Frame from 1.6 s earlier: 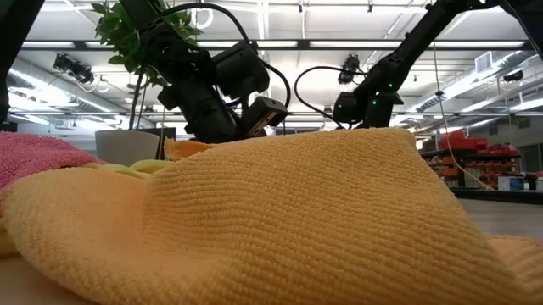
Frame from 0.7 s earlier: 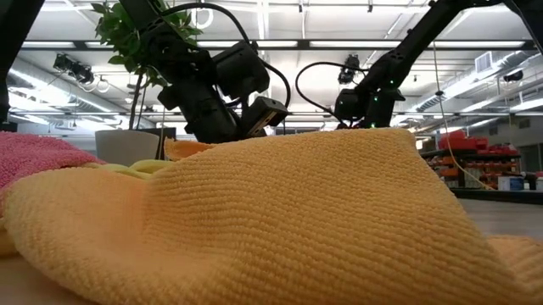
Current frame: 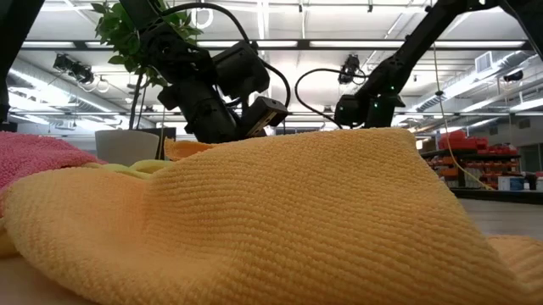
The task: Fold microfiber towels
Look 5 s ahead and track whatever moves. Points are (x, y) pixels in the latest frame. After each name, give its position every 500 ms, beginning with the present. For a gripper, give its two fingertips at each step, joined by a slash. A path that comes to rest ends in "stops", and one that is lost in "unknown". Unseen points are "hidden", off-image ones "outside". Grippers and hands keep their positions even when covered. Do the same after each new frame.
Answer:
robot's left gripper: (263, 208)/(264, 207) (264, 207)/(265, 207) (301, 154)/(301, 154) (321, 132)/(321, 131) (334, 111)/(335, 110) (295, 166)/(296, 166) (296, 202)/(296, 202) (294, 203)/(294, 202) (297, 207)/(298, 207) stops
robot's right gripper: (362, 194)/(365, 194) (359, 182)/(359, 182) (369, 178)/(369, 178) (365, 178)/(365, 178) (372, 171)/(373, 171) (365, 182)/(365, 182) (362, 183)/(362, 183) (364, 164)/(368, 164) (385, 158)/(389, 165) (400, 189)/(401, 190) (420, 199)/(420, 199)

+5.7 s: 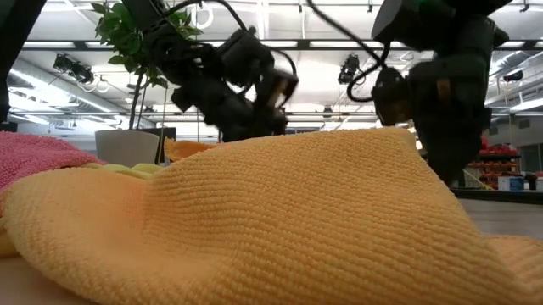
orange microfiber towel: hidden hidden hidden hidden hidden hidden hidden hidden (353, 194) (334, 184) (316, 174)
robot's left gripper: (296, 174)/(302, 164) (313, 143)/(302, 143) (314, 183)/(294, 199) (309, 201)/(295, 213) (308, 204)/(296, 214) (308, 205)/(296, 214) (306, 216)/(293, 225) (298, 225)/(297, 225) (317, 139)/(317, 139) (284, 74)/(284, 74) (252, 123)/(252, 123)
robot's right gripper: (438, 189)/(438, 189) (461, 159)/(460, 160) (458, 143)/(432, 146) (455, 177)/(428, 174) (446, 194)/(425, 188) (460, 215)/(441, 211) (458, 215)/(447, 213) (456, 215)/(451, 214) (448, 134)/(445, 139) (442, 46)/(442, 56) (394, 160)/(397, 162)

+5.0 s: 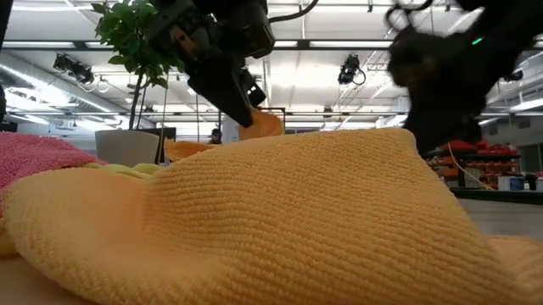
orange microfiber towel: (316, 174) (323, 145) (317, 126) (310, 151) hidden hidden hidden hidden hidden hidden hidden
robot's left gripper: (252, 123)/(252, 123) (269, 110)/(269, 109) (277, 43)/(277, 43) (324, 89)/(324, 89) (355, 165)/(355, 165) (352, 177)/(353, 176) (345, 151)/(353, 144) (271, 127)/(274, 117) (277, 163)/(279, 159) (285, 183)/(285, 183) (281, 196)/(282, 196)
robot's right gripper: (394, 160)/(397, 162) (403, 215)/(405, 216) (402, 152)/(403, 156) (426, 168)/(429, 169) (431, 147)/(434, 149) (425, 140)/(427, 143) (427, 140)/(429, 142) (380, 124)/(382, 127) (322, 153)/(324, 155) (304, 172)/(312, 182) (305, 182)/(310, 187)

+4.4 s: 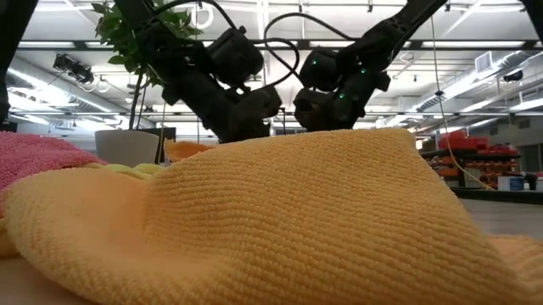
orange microfiber towel: hidden hidden hidden hidden hidden (361, 185) (374, 187) (384, 191) (388, 190) stops
robot's left gripper: (286, 178)/(287, 177) (282, 196)/(282, 196) (278, 199)/(278, 199) (272, 203)/(273, 203) (272, 204)/(272, 204) (283, 178)/(284, 178) (316, 175)/(316, 175) (332, 183)/(332, 183) (320, 176)/(320, 176) (318, 147)/(318, 146) (320, 144)/(320, 144)
robot's right gripper: (304, 167)/(311, 176) (304, 181)/(311, 188) (313, 184)/(313, 184) (368, 157)/(368, 157) (425, 177)/(425, 177) (417, 149)/(417, 150) (436, 163)/(440, 167) (447, 192)/(450, 193) (488, 188)/(488, 189) (458, 168)/(459, 169) (444, 190)/(451, 196)

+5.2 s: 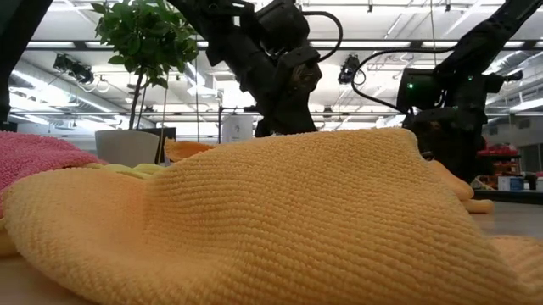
robot's right gripper: (445, 191)/(453, 199) (446, 193)/(449, 196) (436, 178)/(438, 180) (441, 179)/(443, 180) (443, 192)/(452, 198) (434, 185)/(442, 191) (438, 190)/(446, 196) (441, 193)/(443, 195) (429, 175)/(432, 177) (428, 174)/(431, 175) (431, 183)/(438, 187)

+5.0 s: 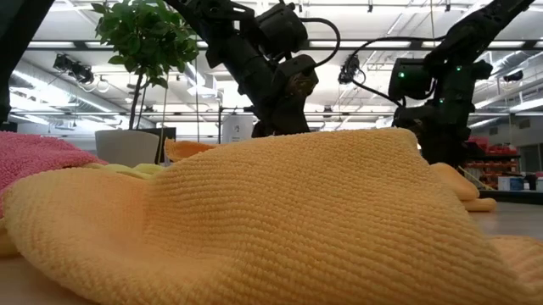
robot's right gripper: (431, 183)/(438, 187) (432, 191)/(443, 198) (432, 188)/(441, 194) (419, 178)/(428, 183) (425, 185)/(435, 191) (432, 192)/(441, 198) (439, 192)/(448, 198) (441, 195)/(443, 196) (426, 174)/(426, 174) (418, 164)/(418, 165) (412, 150)/(412, 150)

